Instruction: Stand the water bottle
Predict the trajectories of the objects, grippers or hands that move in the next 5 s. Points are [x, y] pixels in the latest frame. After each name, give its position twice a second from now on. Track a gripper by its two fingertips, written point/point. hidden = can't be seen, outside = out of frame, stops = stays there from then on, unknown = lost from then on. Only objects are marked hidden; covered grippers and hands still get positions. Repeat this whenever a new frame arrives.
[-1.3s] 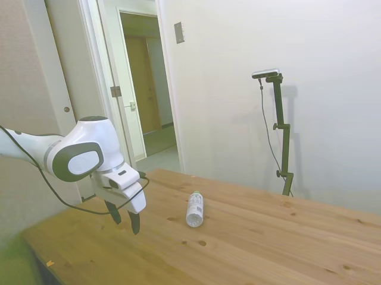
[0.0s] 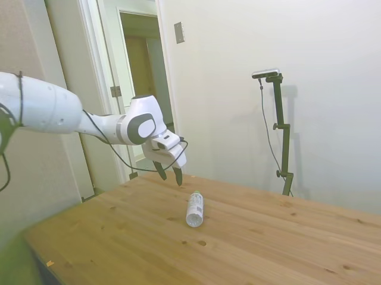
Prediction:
white water bottle with green cap: [195, 208] [195, 208] [195, 208] [195, 208] [194, 209] [190, 209] [185, 195] [183, 172] [199, 171] [204, 173] [214, 178]
gripper: [180, 184]/[166, 179] [201, 181]/[187, 178] [207, 192]/[192, 190] [207, 198]/[191, 196] [207, 200]/[192, 197] [206, 201]/[198, 200] [202, 187]/[198, 185] [197, 154]/[193, 152] [213, 150]/[209, 147] [208, 154]/[205, 151] [219, 158]/[216, 155]

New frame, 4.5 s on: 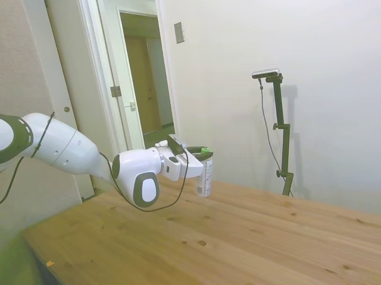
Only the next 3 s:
white water bottle with green cap: [204, 173] [214, 178] [218, 186] [220, 187] [221, 188] [217, 190] [217, 190]
gripper: [208, 154]/[205, 151] [219, 158]/[216, 155] [222, 165]/[219, 163] [222, 166]/[218, 163] [221, 165]/[213, 159] [202, 157]/[190, 148] [192, 156]/[180, 147]

